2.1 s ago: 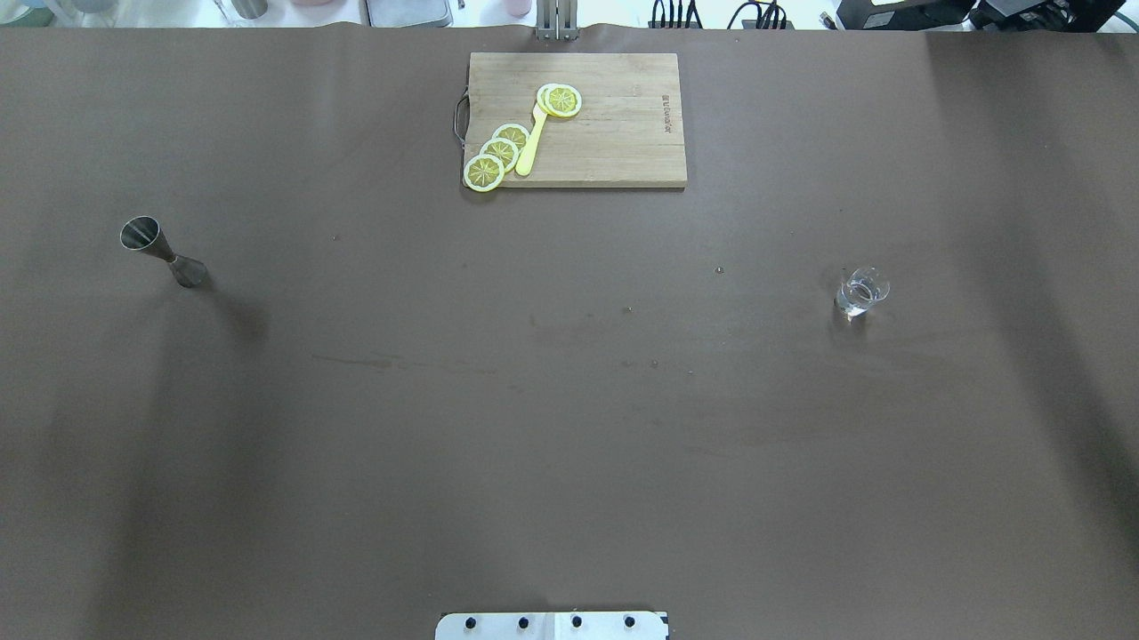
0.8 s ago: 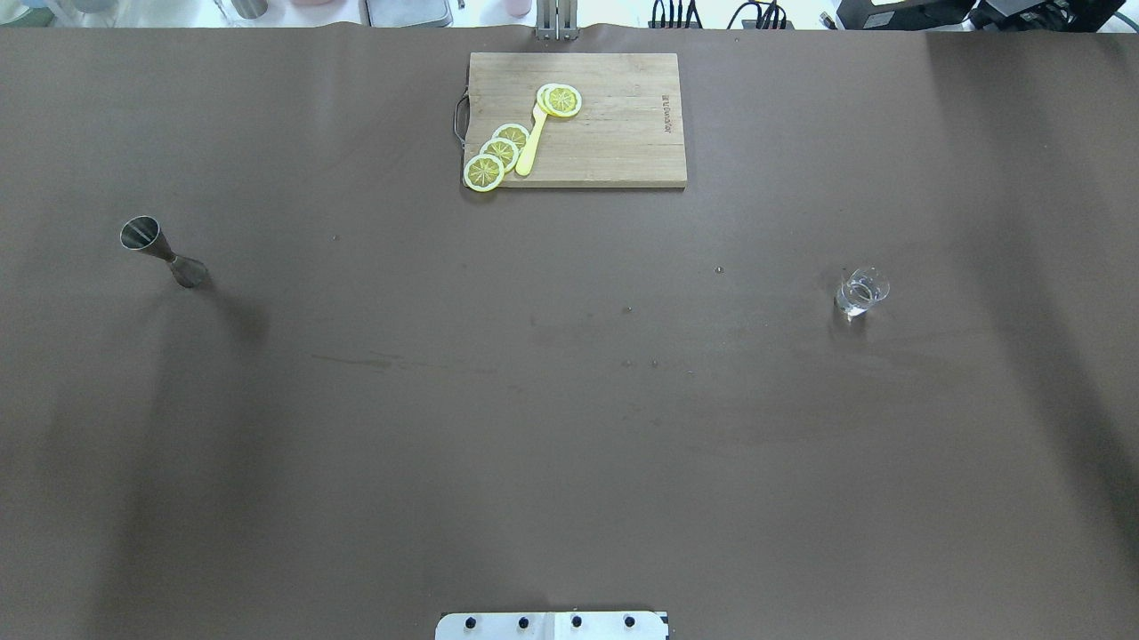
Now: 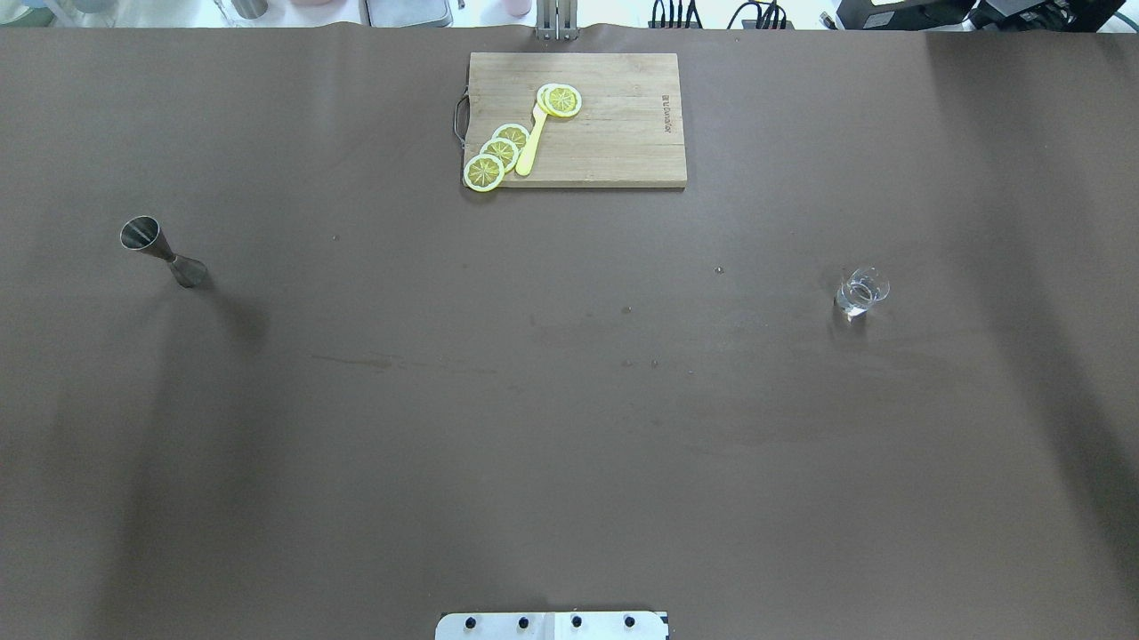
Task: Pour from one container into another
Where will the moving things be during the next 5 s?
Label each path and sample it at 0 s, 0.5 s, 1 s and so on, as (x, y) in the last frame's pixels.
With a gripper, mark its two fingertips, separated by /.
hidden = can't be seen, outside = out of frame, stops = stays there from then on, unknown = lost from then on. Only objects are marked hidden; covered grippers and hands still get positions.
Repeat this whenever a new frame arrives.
robot's left gripper: outside outside outside outside outside outside outside outside outside/(40, 216) (29, 271)/(105, 233) (58, 289)/(132, 256)
robot's right gripper: outside outside outside outside outside (1134, 215)/outside (1092, 240)/(1131, 179) (1048, 279)/(1077, 218) (1023, 307)/(1041, 243) (970, 283)/(978, 221) (963, 280)/(964, 218)

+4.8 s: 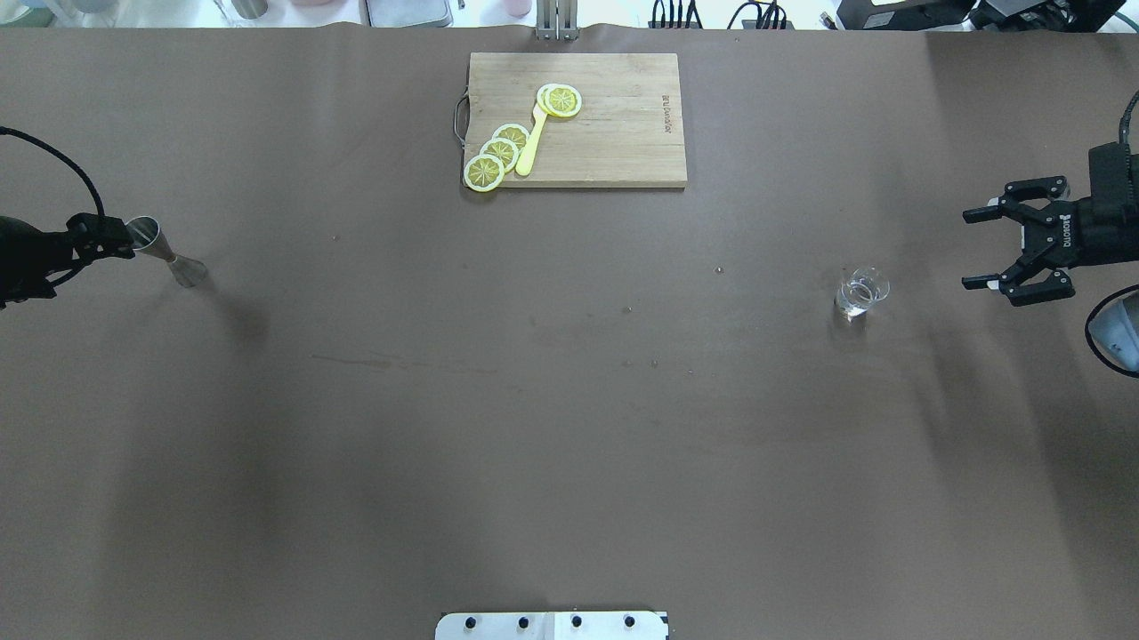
robot's left gripper: (53, 286)/(127, 251) (69, 297)/(145, 267) (84, 303)/(160, 276) (78, 287)/(155, 265) (91, 276)/(166, 258) (112, 280)/(187, 265) (113, 282)/(184, 263) (115, 262)/(187, 244) (120, 253)/(192, 237) (114, 260)/(183, 241) (112, 260)/(181, 241)
robot's right gripper: (959, 281)/(960, 220) (970, 278)/(970, 216) (980, 286)/(974, 222) (984, 300)/(974, 238) (982, 299)/(974, 235) (959, 320)/(950, 257) (924, 321)/(910, 260) (917, 317)/(904, 258) (901, 322)/(889, 264) (881, 326)/(871, 268) (866, 326)/(857, 268)

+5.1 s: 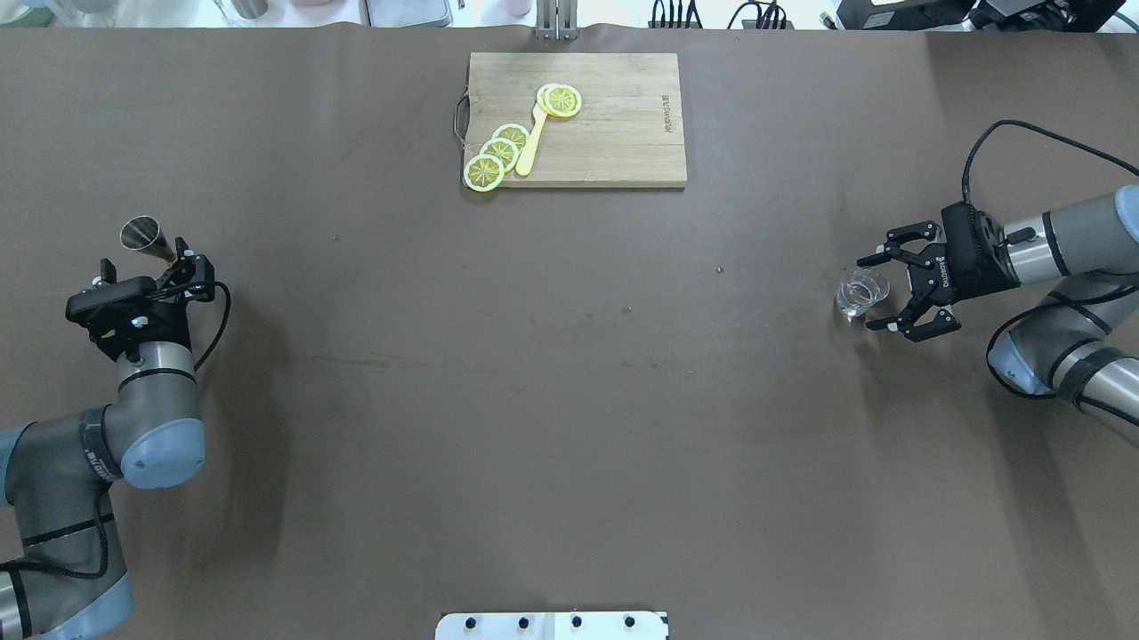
steel double-cone jigger: (165, 252) (165, 252) (165, 252) (165, 252) (161, 249) (151, 220) (183, 191) (238, 164) (375, 144) (452, 161) (490, 194)
robot's left gripper: (116, 260)/(184, 241) (130, 255)/(189, 238) (144, 249)/(186, 237) (146, 249)/(183, 239) (148, 248)/(178, 239) (149, 223)/(166, 220) (165, 190)/(183, 188) (247, 171)/(265, 171) (378, 154)/(394, 160) (458, 174)/(472, 182) (493, 213)/(506, 221)
robot's right gripper: (865, 325)/(856, 268) (861, 322)/(854, 265) (856, 317)/(851, 262) (853, 316)/(850, 263) (849, 313)/(846, 260) (841, 313)/(840, 261) stops

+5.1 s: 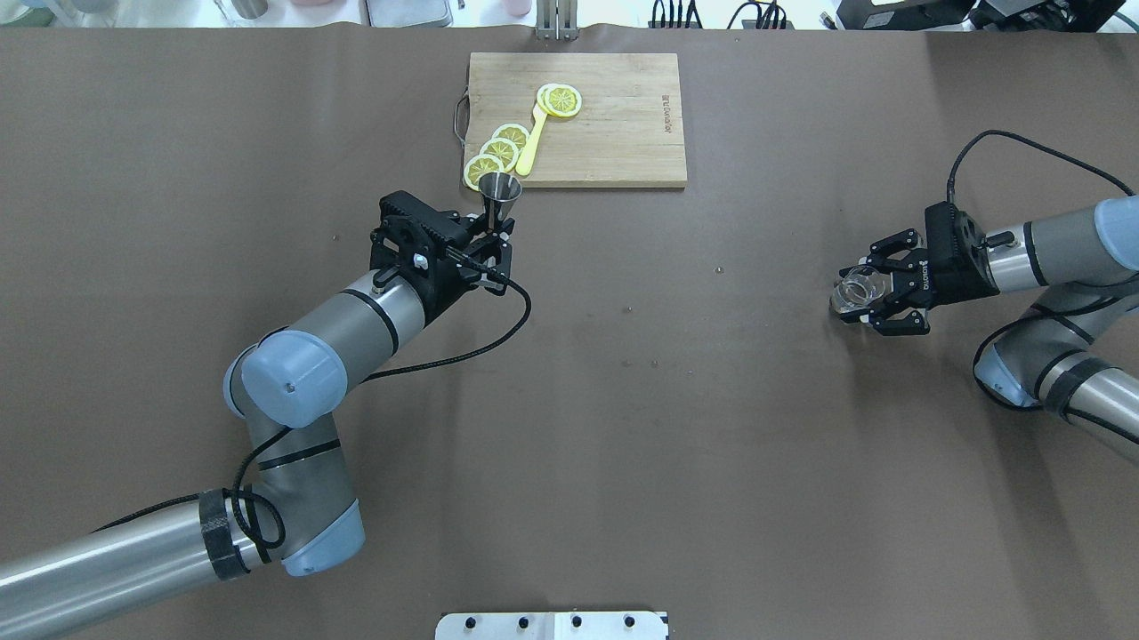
steel double-cone jigger: (498, 201) (535, 222) (571, 242) (597, 263) (612, 276) (631, 281) (646, 288) stops
small clear glass measuring cup: (856, 292) (858, 287) (860, 283) (866, 270) (872, 254) (873, 243) (875, 236) (872, 237) (849, 248) (813, 256) (779, 250)
robot's left gripper: (501, 217)/(514, 226) (527, 243)/(539, 252) (567, 246)/(578, 258) (604, 279)/(613, 293) (613, 281)/(621, 296) (633, 283)/(641, 299) (650, 294)/(658, 311) stops
robot's right gripper: (841, 320)/(840, 277) (841, 317)/(840, 282) (840, 313)/(839, 283) (848, 293)/(848, 262) (852, 276)/(850, 244) (853, 272)/(849, 238) (850, 256)/(849, 220) (855, 265)/(853, 226) (835, 273)/(832, 233) (802, 292)/(799, 250) (767, 288)/(765, 244)

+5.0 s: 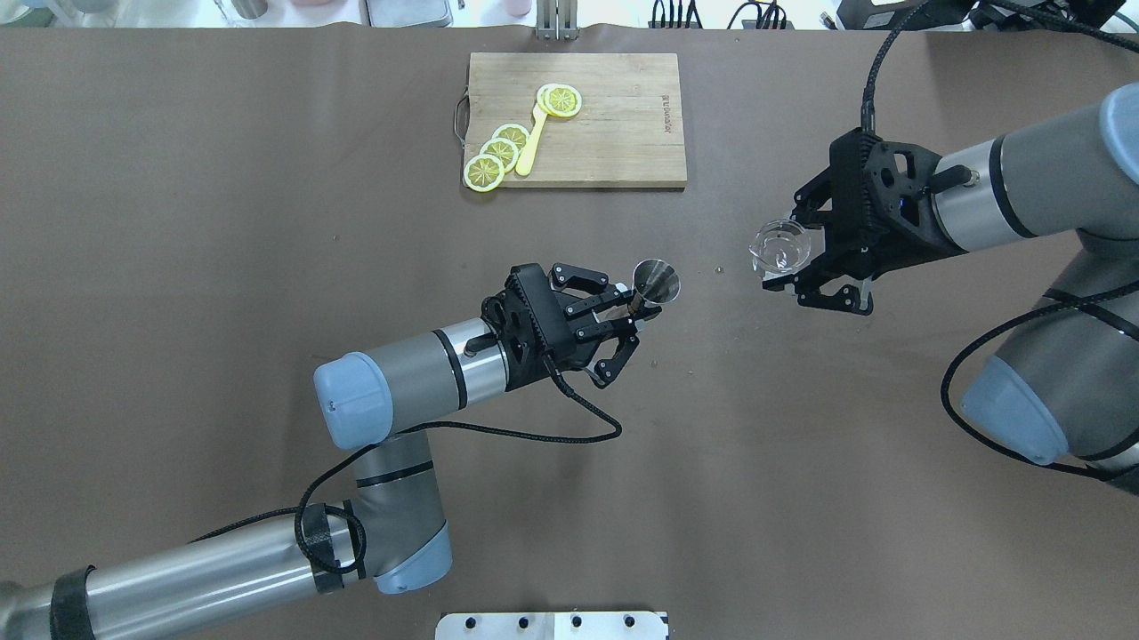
small clear glass measuring cup: (780, 251) (766, 242) (762, 241) (747, 228) (736, 222) (729, 232) (723, 255) (720, 268) stops
robot's right gripper: (768, 289)/(766, 245) (752, 280)/(751, 237) (747, 278)/(746, 235) (732, 270)/(731, 226) (724, 262)/(725, 218) (723, 269)/(725, 225) (718, 293)/(720, 249) (719, 306)/(720, 261) stops

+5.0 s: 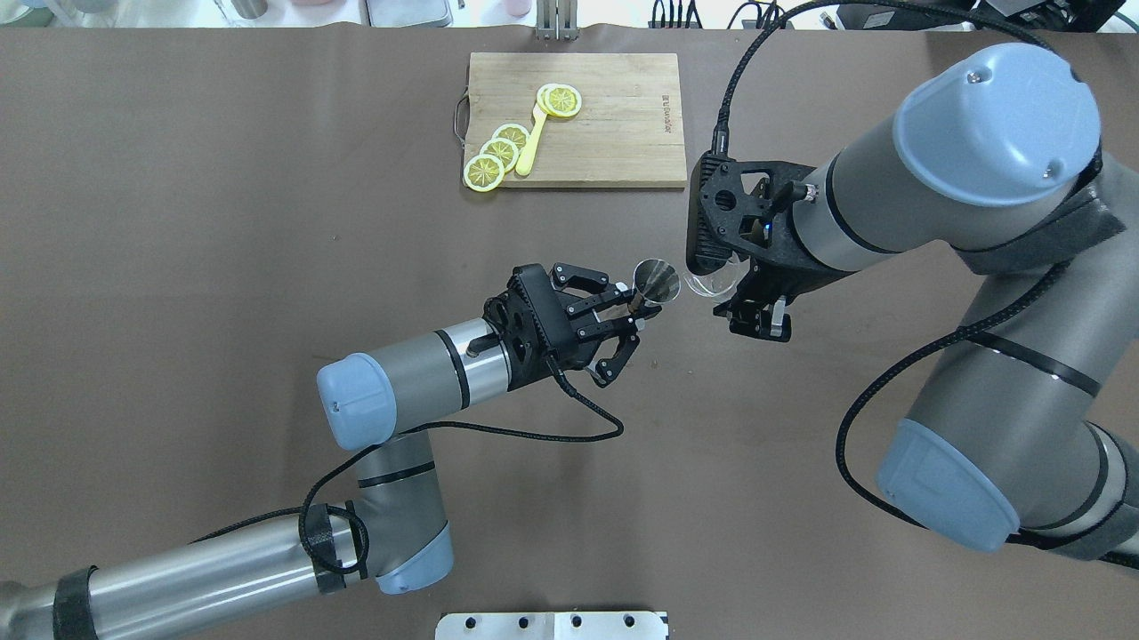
small clear glass measuring cup: (715, 276) (717, 273) (716, 273) (713, 274) (708, 277) (704, 280) (701, 282) (698, 283) (687, 285) (690, 275) (712, 247)
robot's right gripper: (718, 315)/(719, 270) (725, 316)/(727, 271) (727, 315)/(729, 270) (723, 314)/(726, 269) (719, 308)/(722, 263) (726, 314)/(729, 269) (731, 317)/(734, 271) (730, 317)/(733, 271) (711, 324)/(715, 277) (711, 318)/(715, 270) (729, 291)/(734, 244)

